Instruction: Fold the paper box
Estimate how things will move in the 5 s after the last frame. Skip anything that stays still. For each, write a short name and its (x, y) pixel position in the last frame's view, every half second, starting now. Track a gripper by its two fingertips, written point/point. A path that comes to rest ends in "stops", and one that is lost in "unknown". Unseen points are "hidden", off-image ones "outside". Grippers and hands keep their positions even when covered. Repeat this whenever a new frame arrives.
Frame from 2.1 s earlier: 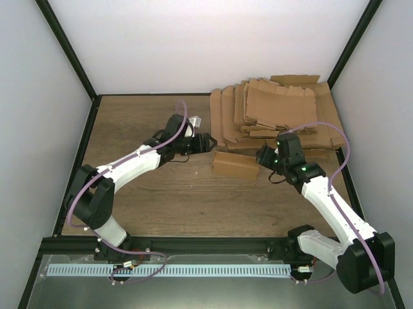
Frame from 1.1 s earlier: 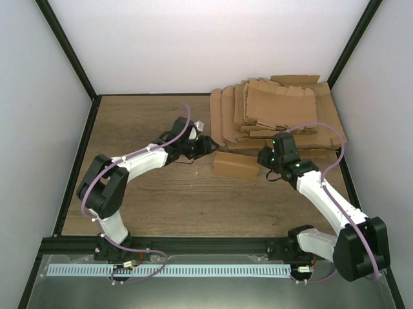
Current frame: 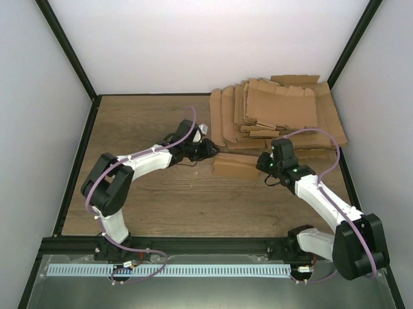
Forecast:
robot's left gripper: (215, 152)/(219, 151) (216, 152)/(219, 152) (208, 152)/(221, 152) (222, 139)/(222, 139) (205, 140)/(205, 140) (199, 136)/(200, 136) (221, 145)/(221, 145) (225, 149)/(225, 149) (223, 159)/(223, 159) (225, 147)/(225, 147) (224, 157)/(224, 157)
robot's right gripper: (259, 159)/(261, 160) (260, 159)/(262, 160) (259, 160)/(264, 162) (256, 147)/(259, 148) (245, 150)/(245, 150) (251, 147)/(251, 147) (258, 151)/(258, 151) (256, 156)/(256, 156) (254, 163)/(254, 163) (256, 156)/(256, 156) (253, 160)/(253, 160)

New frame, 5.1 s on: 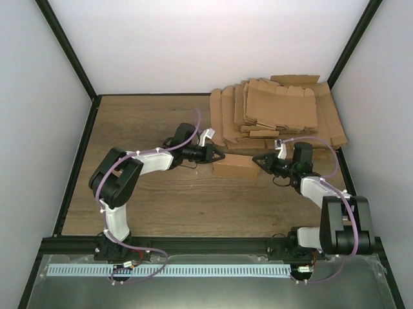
small brown cardboard box: (236, 166) (236, 166) (236, 167) (237, 175) (237, 180) (237, 182) (237, 182) (224, 178) (184, 160) (179, 158) (177, 156)
robot's left gripper: (224, 156)/(224, 156) (224, 158)/(225, 158) (225, 159)/(225, 159) (225, 186)/(225, 186) (215, 168)/(219, 168) (204, 183)/(220, 183) (211, 186)/(222, 186) (201, 177)/(207, 174) (155, 153)/(162, 146) (162, 156)/(178, 149) (190, 178)/(209, 171)
robot's right gripper: (254, 158)/(254, 158) (254, 159)/(254, 159) (254, 161)/(254, 161) (254, 180)/(254, 180) (256, 172)/(266, 179) (253, 173)/(270, 184) (251, 179)/(264, 187) (237, 180)/(247, 185) (199, 159)/(207, 162) (203, 149)/(216, 153) (231, 149)/(247, 153)

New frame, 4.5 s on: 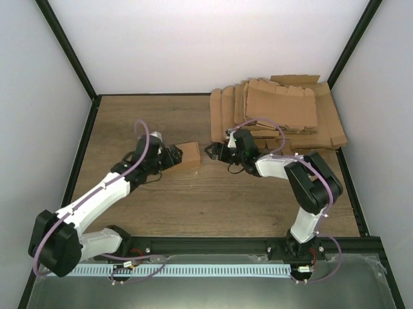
small brown cardboard box: (179, 158) (177, 156) (177, 156) (154, 143) (122, 135) (104, 133) (102, 133) (104, 132) (105, 127) (111, 118) (114, 112)
robot's left gripper: (165, 159)/(181, 152) (193, 176)/(212, 169) (192, 171)/(207, 163) (168, 153)/(179, 147) (132, 145)/(146, 137) (111, 145)/(125, 134) (116, 146)/(122, 140) (99, 150)/(99, 150) (99, 138)/(99, 138) (102, 128)/(102, 128) (118, 121)/(118, 121)
robot's right gripper: (206, 149)/(219, 153) (233, 149)/(249, 154) (250, 146)/(266, 153) (249, 148)/(265, 155) (246, 148)/(262, 155) (244, 148)/(260, 155) (243, 148)/(258, 155) stops

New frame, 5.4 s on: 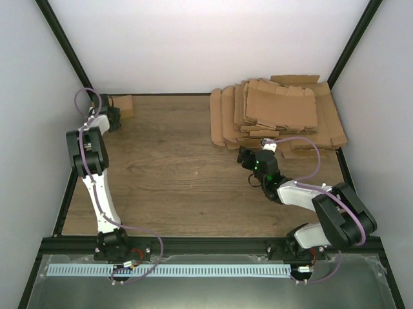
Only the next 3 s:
robot's left gripper: (113, 117)/(113, 117) (107, 120)/(107, 120) (110, 132)/(110, 131) (155, 133)/(167, 124) (140, 130)/(162, 127) (126, 143)/(149, 140) (125, 141)/(148, 137)
robot's right gripper: (241, 147)/(257, 153) (241, 147)/(257, 152) (237, 147)/(254, 152) (228, 148)/(248, 148) (251, 142)/(274, 143) (267, 145)/(291, 148) (260, 147)/(284, 146)

